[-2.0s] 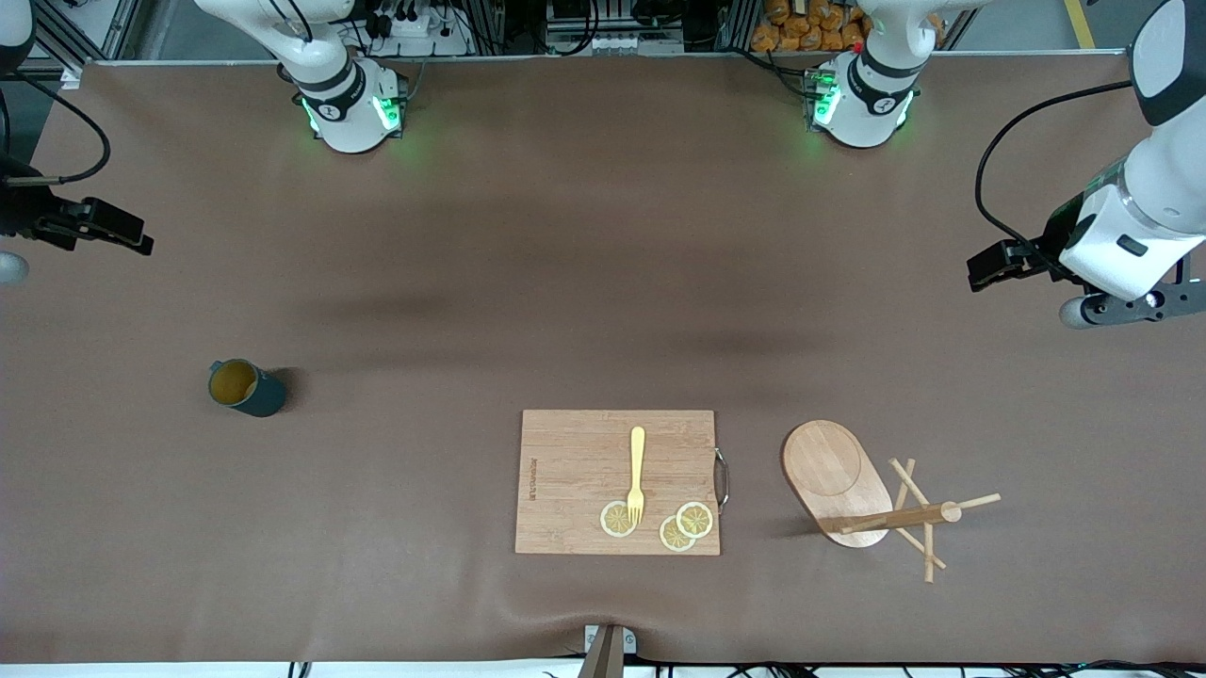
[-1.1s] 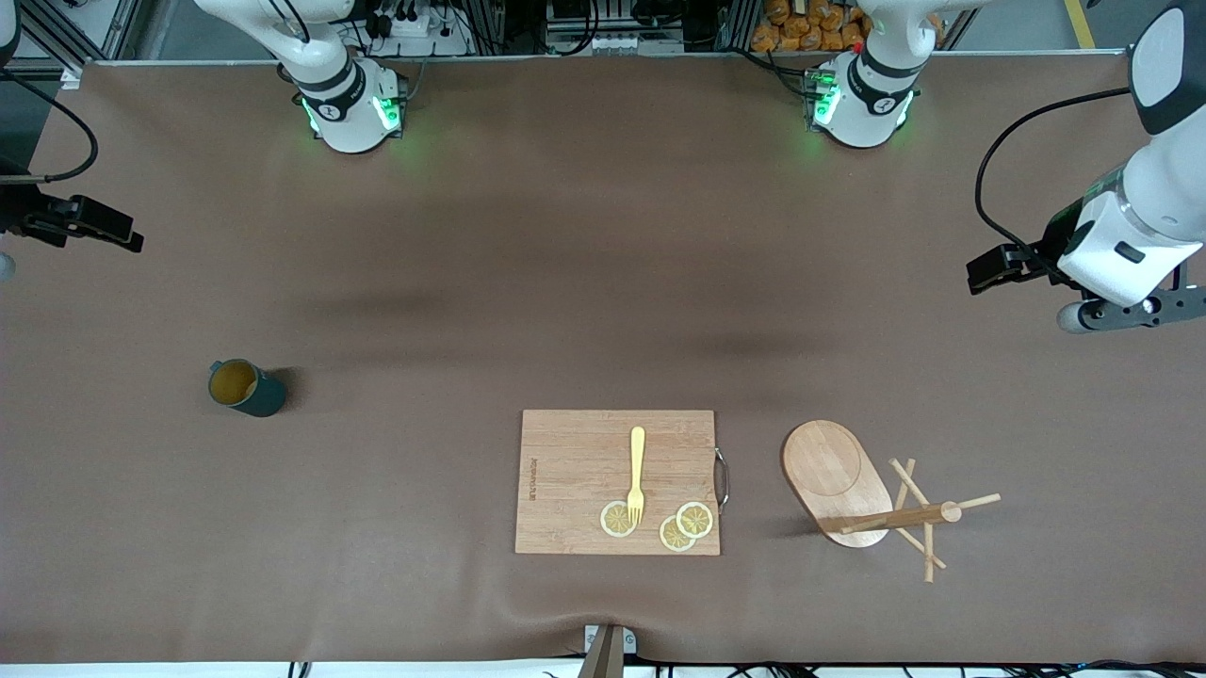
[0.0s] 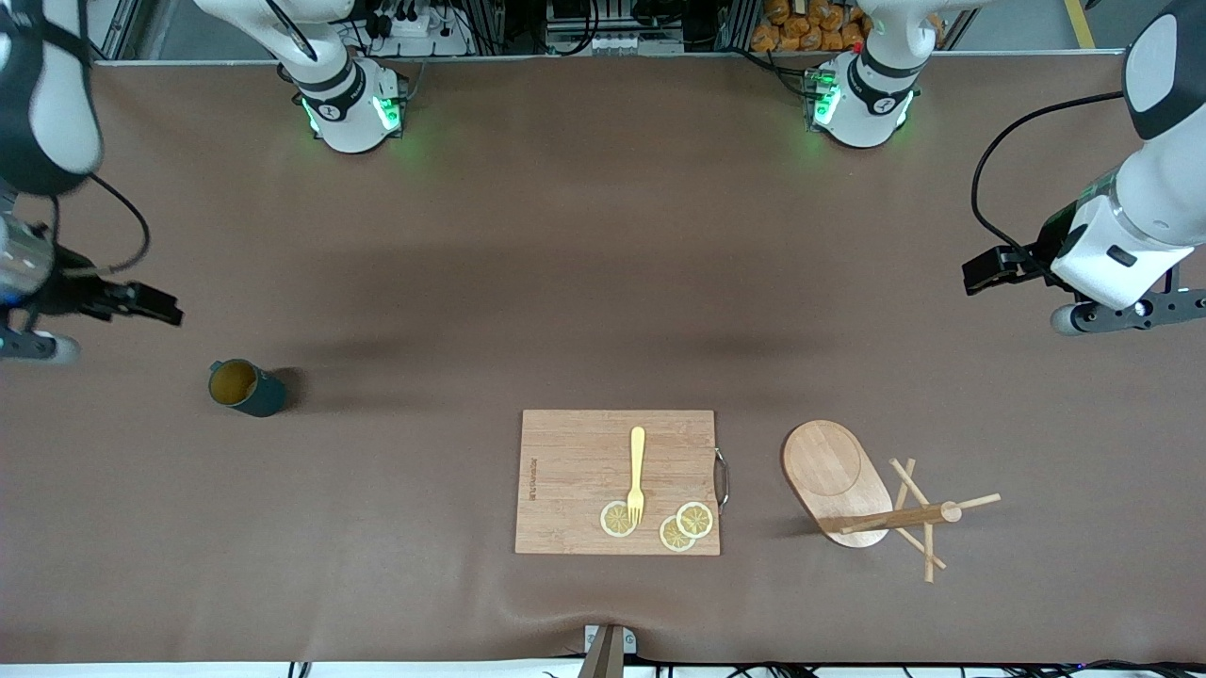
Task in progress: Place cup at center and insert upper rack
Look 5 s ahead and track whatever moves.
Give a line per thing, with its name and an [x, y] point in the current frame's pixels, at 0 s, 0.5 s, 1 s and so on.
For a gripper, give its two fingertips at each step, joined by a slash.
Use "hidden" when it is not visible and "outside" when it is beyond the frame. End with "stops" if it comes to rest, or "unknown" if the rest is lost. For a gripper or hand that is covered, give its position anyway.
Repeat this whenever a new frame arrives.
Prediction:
dark teal mug: [247, 388] [247, 388] [247, 388] [247, 388] [247, 388] [251, 390] [263, 395] [276, 401] [351, 394] [461, 350] [545, 296]
robot's left gripper: [970, 289]/[1042, 280] [969, 289]/[1042, 280] [964, 295]/[1035, 286] [960, 301]/[1031, 292] [959, 304]/[1030, 295] [960, 304]/[1030, 295] [960, 305]/[1030, 297] [960, 307]/[1030, 299] [961, 312]/[1031, 303] [970, 308]/[1041, 298] [975, 308]/[1047, 297]
robot's right gripper: [114, 316]/[178, 320] [173, 359]/[231, 362] [213, 374]/[265, 376] [222, 381]/[273, 384] [231, 385]/[279, 387] [249, 386]/[276, 387] [259, 388]/[262, 388] [269, 397]/[271, 396] [354, 378]/[356, 378] [480, 330]/[483, 330] [561, 275]/[563, 274]

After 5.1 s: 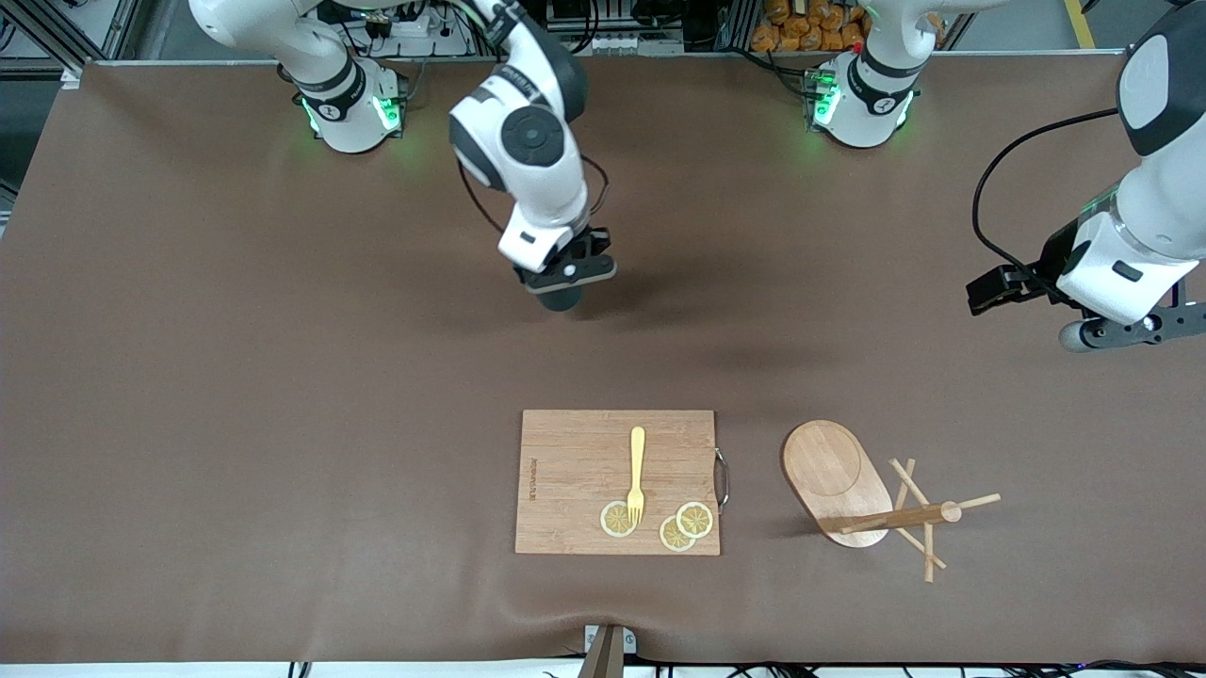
dark teal mug: [560, 284] [582, 274] [604, 264] stops
robot's left gripper: [975, 309]/[1047, 298] [987, 316]/[1059, 303] [984, 319]/[1056, 307] [973, 318]/[1044, 307] [961, 316]/[1032, 306] [948, 314]/[1019, 305] [947, 313]/[1018, 305] [947, 314]/[1017, 304] [943, 315]/[1012, 302] [926, 315]/[993, 297] [890, 311]/[953, 287]
robot's right gripper: [573, 266]/[576, 266] [617, 251]/[620, 251] [620, 250]/[622, 250] [622, 252]/[624, 252] [617, 261]/[626, 260] [610, 266]/[632, 263] [597, 267]/[650, 262] [496, 263]/[558, 259] [305, 273]/[377, 273] [112, 302]/[186, 302] [44, 302]/[117, 307]

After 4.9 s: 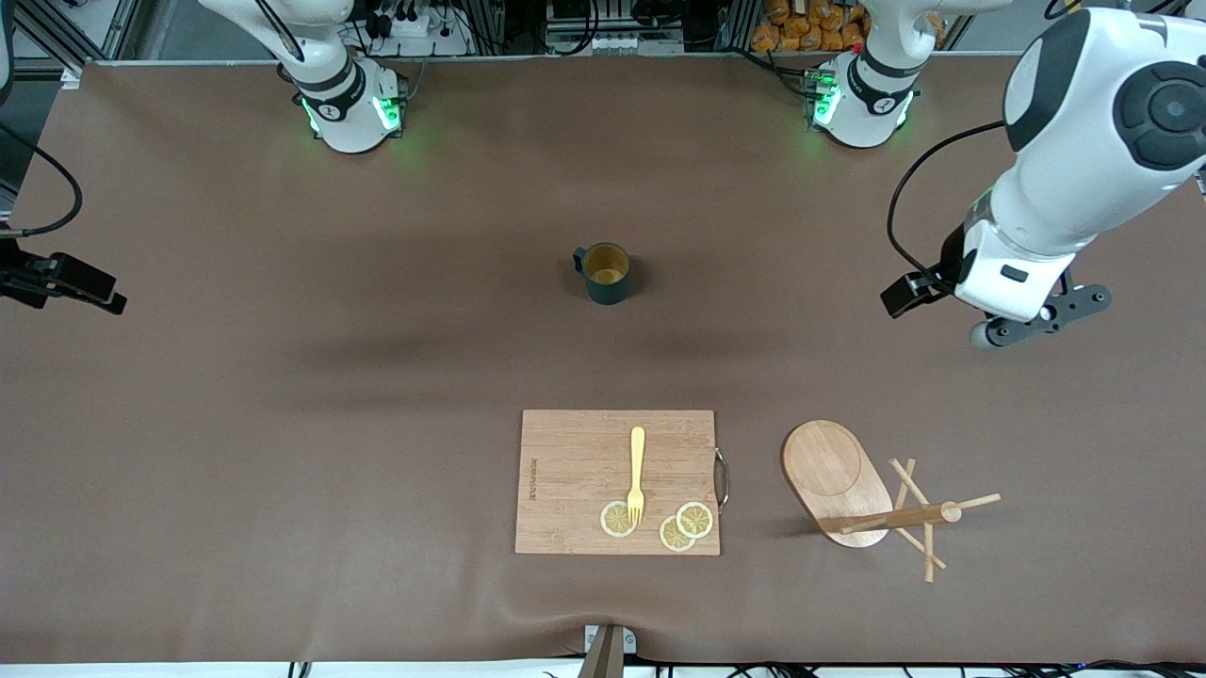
robot's left gripper: [893, 311]/[957, 288] [834, 300]/[893, 269] [747, 278]/[800, 242] [660, 256]/[705, 215] [602, 245]/[639, 204] [564, 243]/[599, 205] [545, 246]/[580, 212] [545, 257]/[577, 224] [557, 276]/[588, 242] [560, 276]/[589, 243] [571, 272]/[586, 255]
robot's right gripper: [47, 301]/[120, 307] [17, 302]/[95, 307] [30, 301]/[106, 307] [46, 301]/[119, 306] [49, 302]/[121, 306] [50, 302]/[122, 306] [51, 302]/[124, 307] [55, 303]/[127, 307] [75, 296]/[143, 299] [82, 292]/[149, 295] [85, 293]/[151, 295]

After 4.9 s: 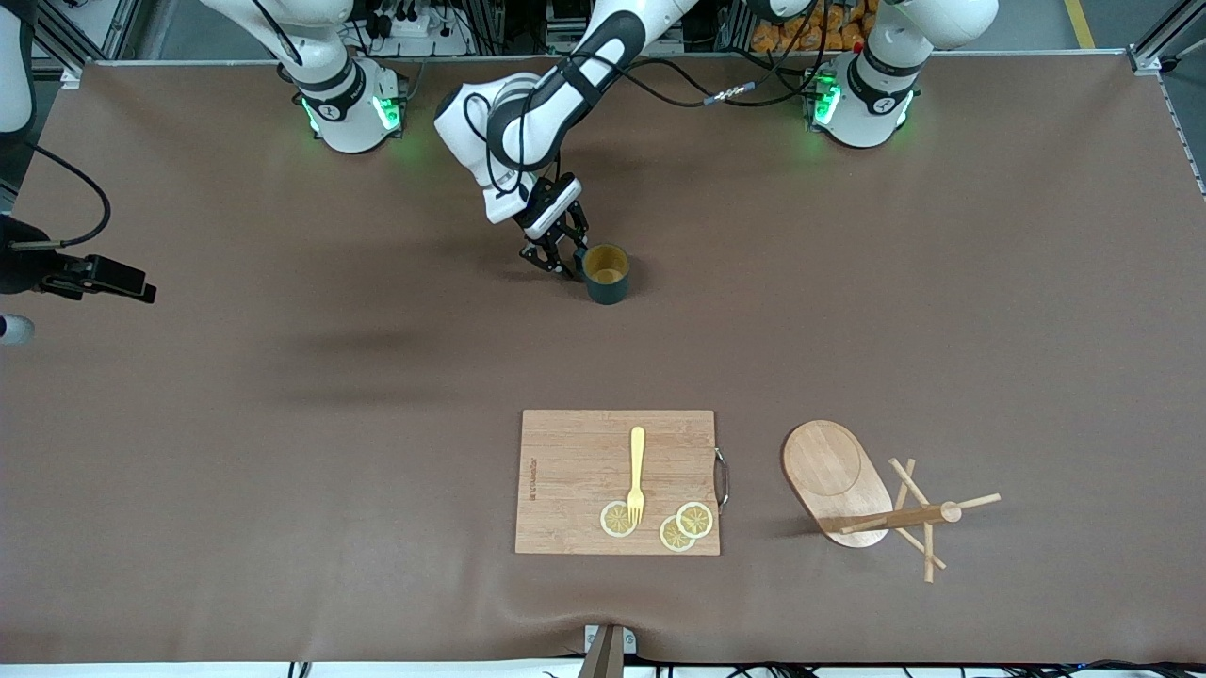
dark teal mug: [605, 273] [605, 273] [592, 271] [624, 301] [657, 331] [695, 361] [767, 387] [811, 406] [840, 414] [864, 426] [875, 438]
robot's left gripper: [569, 273]/[586, 253] [577, 268]/[584, 261] [565, 265]/[571, 257] [549, 270]/[557, 262] [574, 293]/[584, 284] [667, 341]/[676, 331] [747, 369]/[755, 359] [815, 390]/[819, 378] [854, 398]/[856, 388] [877, 404]/[879, 397] [891, 411]/[892, 406]

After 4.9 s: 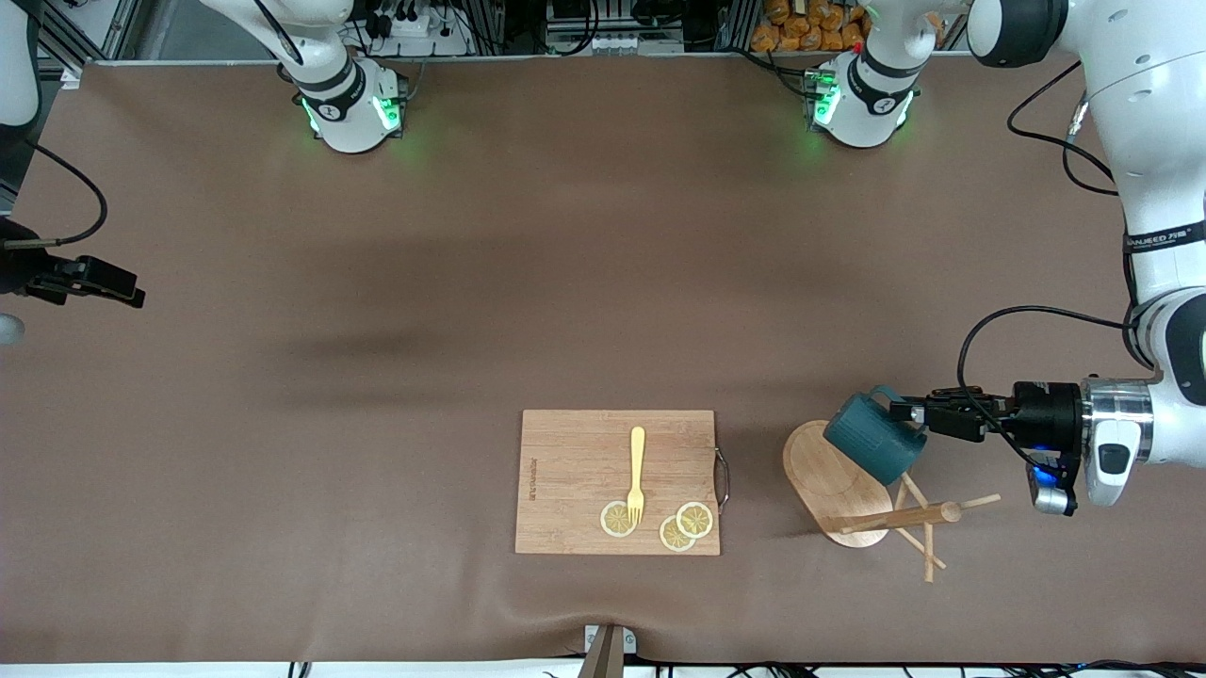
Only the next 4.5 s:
dark teal mug: [874, 437] [878, 451] [884, 459] [885, 465] stops
robot's left gripper: [890, 411]/[891, 406] [900, 426]/[898, 420] [906, 435]/[902, 428] [911, 444]/[906, 437] [915, 448]/[909, 440] [919, 450]/[912, 442] [937, 461]/[910, 429] [944, 459]/[912, 423] [954, 412]/[935, 384] [946, 326]/[989, 321]

